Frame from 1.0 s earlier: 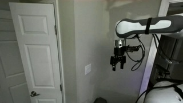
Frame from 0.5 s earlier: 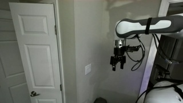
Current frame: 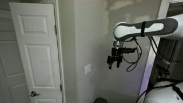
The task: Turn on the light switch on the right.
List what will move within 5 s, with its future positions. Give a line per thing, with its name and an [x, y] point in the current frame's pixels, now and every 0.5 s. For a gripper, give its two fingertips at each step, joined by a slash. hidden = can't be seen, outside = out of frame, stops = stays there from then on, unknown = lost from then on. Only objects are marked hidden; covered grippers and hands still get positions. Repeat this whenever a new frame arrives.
gripper: [118, 68]/[111, 69] [113, 66]/[106, 67] [111, 65]/[104, 66] [108, 67]/[102, 67] [105, 67]/[99, 68] [103, 69]/[98, 70] [102, 69]/[97, 71] [97, 70]/[93, 72] [93, 68]/[91, 69] [92, 69]/[92, 69] [91, 69]/[91, 69]

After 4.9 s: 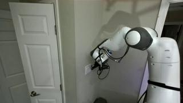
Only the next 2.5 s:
gripper: [92, 69]/[92, 69] [90, 68]/[90, 68] [90, 68]/[90, 68] [90, 68]/[90, 68] [93, 74]/[92, 74] [95, 76]/[95, 76]

